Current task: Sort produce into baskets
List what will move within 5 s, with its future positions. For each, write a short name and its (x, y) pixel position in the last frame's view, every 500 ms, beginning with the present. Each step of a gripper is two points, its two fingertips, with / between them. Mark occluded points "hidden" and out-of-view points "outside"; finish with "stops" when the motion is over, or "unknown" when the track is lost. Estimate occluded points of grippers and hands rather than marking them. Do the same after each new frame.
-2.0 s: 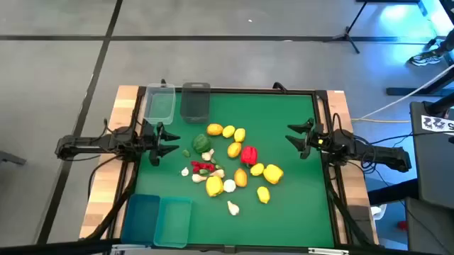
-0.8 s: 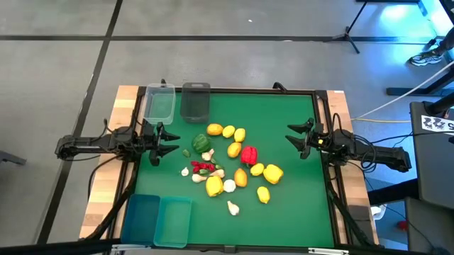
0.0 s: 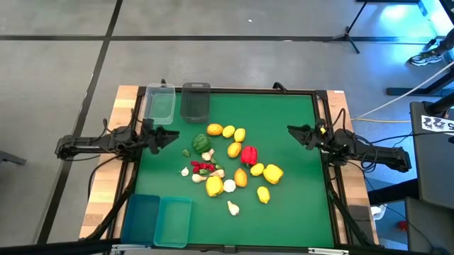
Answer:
robot's left gripper: (179, 133)/(179, 136) (176, 125)/(176, 126) (179, 111)/(178, 118) (202, 127)/(207, 134) (200, 136)/(205, 145) (197, 136)/(204, 148) (201, 134)/(208, 146) (191, 126)/(202, 136) (191, 138)/(205, 144) (195, 141)/(209, 147) (196, 143)/(210, 149)

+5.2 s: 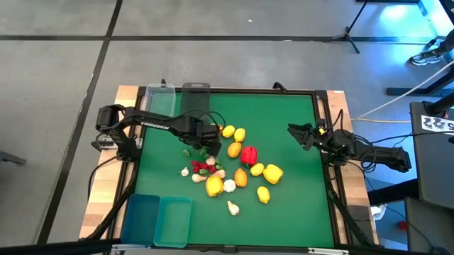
green bell pepper: (205, 147) (208, 147) (203, 160) (199, 174) (194, 187) (178, 202) (170, 208) hidden (163, 102) (161, 87) (159, 90)
robot's left gripper: (197, 145)/(211, 150) (200, 146)/(213, 151) (201, 145)/(213, 149) (200, 147)/(210, 154) (188, 178)/(195, 187) (169, 194)/(176, 206) (169, 193)/(176, 205) (178, 129)/(191, 133) (150, 100)/(165, 102) (151, 87)/(165, 86) (151, 92)/(164, 88)

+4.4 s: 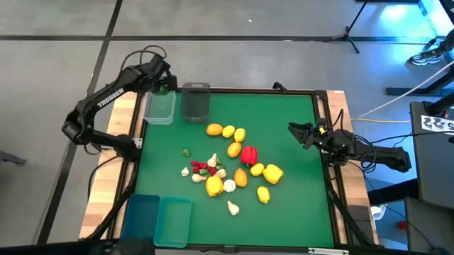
green bell pepper: (161, 86) (160, 89) (158, 92) (161, 95) (164, 98) stops
robot's left gripper: (152, 86)/(166, 85) (152, 92)/(165, 89) (152, 94)/(163, 86) (151, 95)/(162, 88) (150, 95)/(164, 87) (196, 94)/(208, 99) (217, 149)/(216, 164) (216, 176)/(203, 190) (222, 176)/(207, 187) (221, 179)/(205, 188) (222, 180)/(207, 189)

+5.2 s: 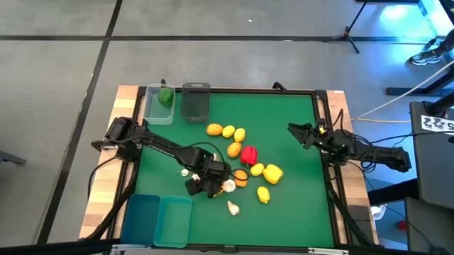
yellow bell pepper: (214, 186) (216, 187) (216, 185) (217, 180) (216, 155) (203, 131) (180, 106) (168, 94) (165, 93) (162, 92) (162, 88)
robot's left gripper: (222, 182)/(207, 190) (222, 182)/(207, 191) (220, 183)/(208, 191) (221, 172)/(213, 184) (218, 147)/(218, 161) (195, 122)/(205, 131) (172, 101)/(186, 106) (149, 83)/(164, 84) (148, 90)/(162, 87) (154, 96)/(164, 87) (155, 90)/(166, 81)

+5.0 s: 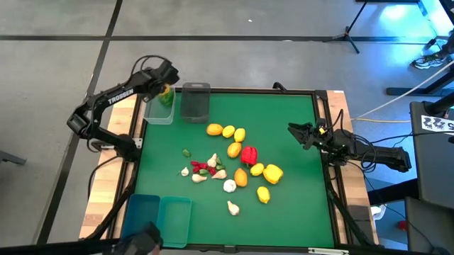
yellow bell pepper: (162, 88) (175, 86) (167, 102) (163, 108) (163, 110) (165, 112) (167, 115) (167, 114) (167, 114) (167, 113) hidden
robot's left gripper: (155, 90)/(166, 81) (170, 85)/(183, 86) (158, 105)/(172, 103) (155, 107)/(169, 106) (157, 108)/(170, 107) (159, 114)/(172, 113) (159, 113)/(174, 112) (160, 106)/(176, 104) (171, 127)/(185, 130) (163, 134)/(178, 136) (157, 124)/(173, 124)

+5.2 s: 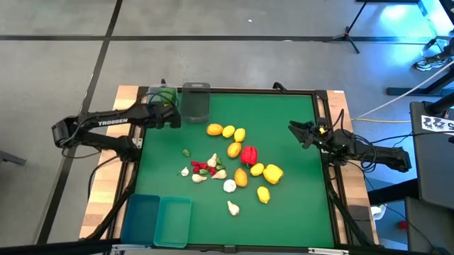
orange oval fruit: (214, 130) (214, 130) (214, 130) (214, 130) (215, 130) (215, 130) (216, 131) (216, 132) (218, 135) (221, 138) (220, 133)
robot's left gripper: (156, 121)/(171, 121) (162, 123)/(176, 124) (199, 116)/(208, 126) (214, 122)/(222, 135) (215, 121)/(222, 135) (214, 123)/(220, 137) (210, 126)/(217, 139) (211, 129)/(217, 137) (213, 136)/(218, 143) (215, 133)/(221, 140) (215, 148)/(219, 156)

